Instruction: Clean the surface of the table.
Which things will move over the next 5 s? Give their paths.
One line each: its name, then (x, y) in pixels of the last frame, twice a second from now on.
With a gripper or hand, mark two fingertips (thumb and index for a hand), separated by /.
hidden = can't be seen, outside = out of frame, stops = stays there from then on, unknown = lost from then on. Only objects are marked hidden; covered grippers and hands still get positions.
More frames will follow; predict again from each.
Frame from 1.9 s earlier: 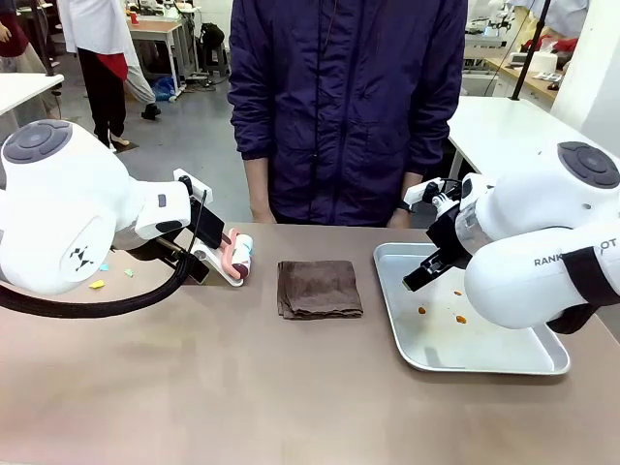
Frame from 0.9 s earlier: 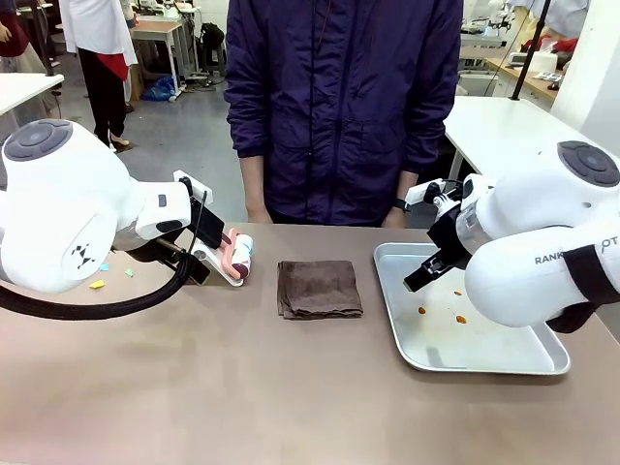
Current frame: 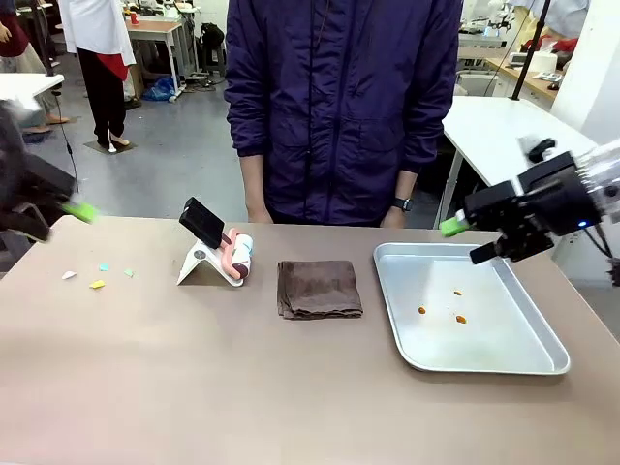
robot's left gripper: (99, 224)/(59, 241) outside outside outside outside (47, 146)/(37, 183) (130, 180)/(109, 205) (148, 205)/(124, 228) (145, 206)/(121, 229) (167, 202)/(142, 227) (193, 202)/(168, 228)
robot's right gripper: (468, 261)/(440, 234) (555, 236)/(546, 189) outside outside outside (557, 234)/(533, 207) (438, 224)/(407, 211) (391, 266)/(355, 249) (390, 273)/(354, 255) (370, 273)/(333, 260) (362, 275)/(325, 266)

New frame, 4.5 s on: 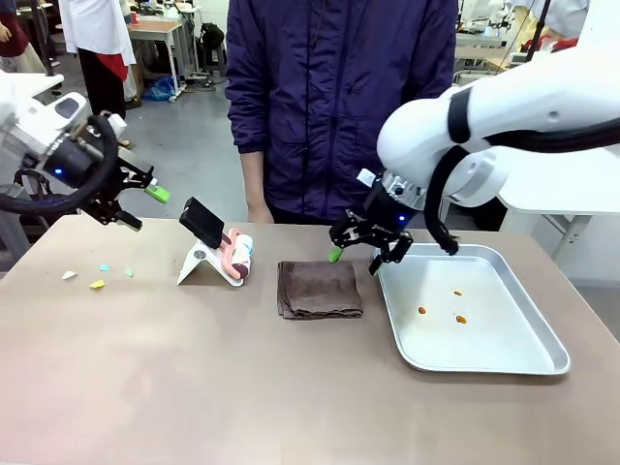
pink lint roller with black handle: (221, 240) (221, 240) (221, 240) (221, 240) (221, 240) (223, 239) (221, 231) (215, 214) (193, 204) (114, 225) (35, 246)
brown cloth: (319, 290) (319, 290) (319, 290) (319, 290) (319, 290) (319, 290) (319, 285) (320, 274) (330, 264) (376, 258) (422, 252)
robot's left gripper: (167, 202)/(142, 227) (193, 202)/(168, 228) (206, 206)/(182, 233) (209, 210)/(184, 236) (211, 219)/(197, 234) (212, 221)/(201, 232) (209, 225)/(204, 231) (209, 221)/(203, 226) (181, 185)/(177, 192) (80, 173)/(81, 184) outside
robot's right gripper: (370, 273)/(333, 260) (362, 275)/(325, 266) (362, 281)/(324, 274) (359, 287)/(320, 282) (345, 291)/(329, 290) (337, 289)/(335, 289) (337, 289)/(333, 289) (335, 283)/(332, 283) (324, 245)/(322, 243) (346, 248)/(346, 245) (431, 236)/(432, 233)

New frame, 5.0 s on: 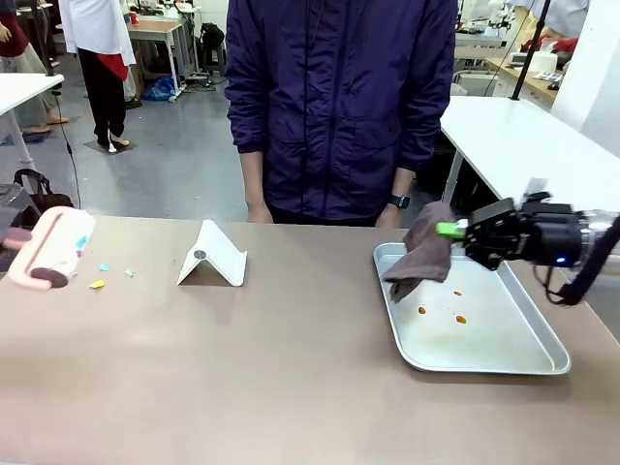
pink lint roller with black handle: (35, 246) hidden hidden hidden hidden hidden hidden hidden hidden (5, 255) (12, 263)
brown cloth: (422, 252) (506, 260) (581, 271) (571, 272) stops
hand on the left: (271, 228)/(264, 240) (271, 228)/(264, 240) (271, 228)/(264, 240) (271, 228)/(264, 240) (270, 226)/(263, 238) (220, 185)/(191, 190) (191, 188)/(150, 194) (185, 201)/(142, 209) stops
robot's right gripper: (431, 236)/(432, 233) (521, 238)/(522, 235) (602, 254)/(605, 251) (593, 255)/(595, 252) stops

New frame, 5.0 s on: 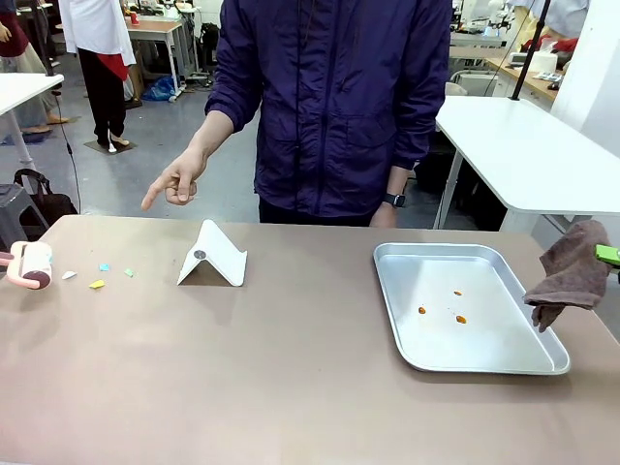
pink lint roller with black handle: (12, 263) (20, 266) (29, 270) (54, 265) (85, 260) (104, 249) (58, 241) (10, 239) hidden hidden hidden
yellow paper scrap: (97, 285) (97, 285) (97, 285) hidden (122, 268) (137, 257) (76, 249) (5, 249) hidden hidden hidden
blue paper scrap: (104, 266) (104, 266) (104, 266) (108, 266) hidden (141, 229) (79, 220) (16, 212) hidden hidden hidden
green paper scrap: (129, 273) (129, 273) (129, 273) (129, 273) hidden (135, 235) hidden hidden hidden hidden hidden
hand on the left: (183, 200)/(143, 208) (195, 197)/(167, 200) (206, 195)/(191, 192) (223, 215)/(213, 223) (234, 231)/(227, 243) (239, 230)/(232, 242) (251, 226)/(245, 239) (275, 228)/(268, 240) (287, 228)/(280, 240) stops
hand on the right: (371, 231)/(376, 243) (364, 231)/(369, 244) (356, 232)/(362, 244) (358, 227)/(364, 240) (363, 230)/(369, 242) (369, 231)/(374, 243) (377, 231)/(382, 243) (392, 233)/(397, 245) (401, 234)/(405, 246) stops
robot's left gripper: outside outside outside (20, 260)/(16, 268) (58, 257)/(54, 265) (85, 252)/(82, 259) (17, 214)/(17, 225) outside outside outside outside

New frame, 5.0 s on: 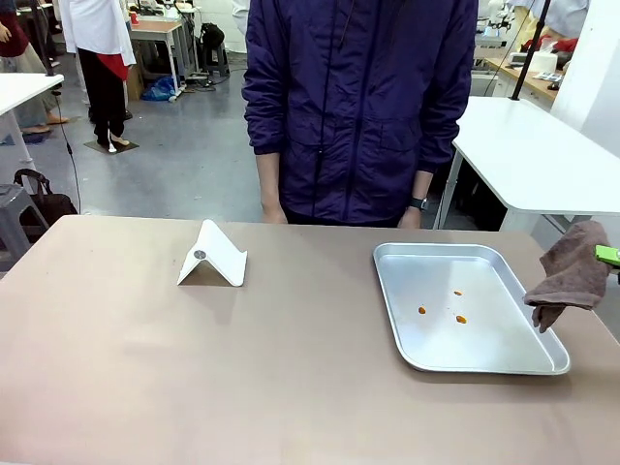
brown cloth: (571, 272) (568, 274) (548, 269) (536, 284) (515, 297) (495, 303) (473, 304) (438, 304) (425, 307) (440, 309) (472, 314)
robot's right gripper: (592, 256)/(594, 253) (591, 256)/(594, 253) (555, 245)/(556, 243) (543, 271)/(541, 269) (514, 285)/(513, 285) (482, 287)/(479, 286) (454, 297)/(452, 296) (416, 296)/(414, 295) (400, 305)/(399, 304) (419, 305)/(417, 305) (452, 311)/(450, 310)

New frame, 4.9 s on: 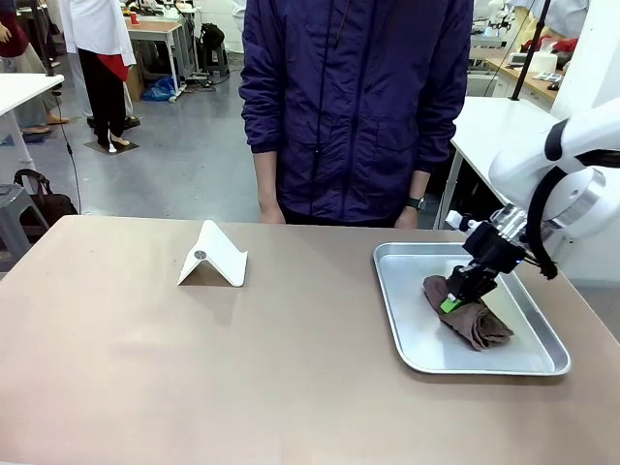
pink lint roller with black handle: hidden hidden hidden hidden hidden hidden hidden hidden hidden (70, 228) (156, 208)
brown cloth: (466, 314) (495, 313) (469, 276) (495, 279) (522, 283) (537, 285) (537, 285) (536, 284) (519, 269) (436, 222) (364, 239)
yellow paper scrap: hidden hidden hidden hidden hidden hidden hidden hidden hidden (102, 250) (204, 234)
blue paper scrap: hidden hidden hidden hidden hidden hidden hidden hidden hidden (107, 215) (205, 207)
robot's left gripper: outside outside outside outside outside outside outside outside outside outside (145, 190)/(138, 199)
robot's right gripper: (445, 311)/(443, 310) (477, 304)/(475, 303) (471, 258)/(470, 257) (499, 223)/(500, 220) (545, 258)/(548, 255) (549, 261)/(551, 258) (549, 261)/(551, 258) (549, 261)/(551, 258) (539, 252)/(541, 249) (435, 193)/(435, 190) (358, 214)/(357, 212)

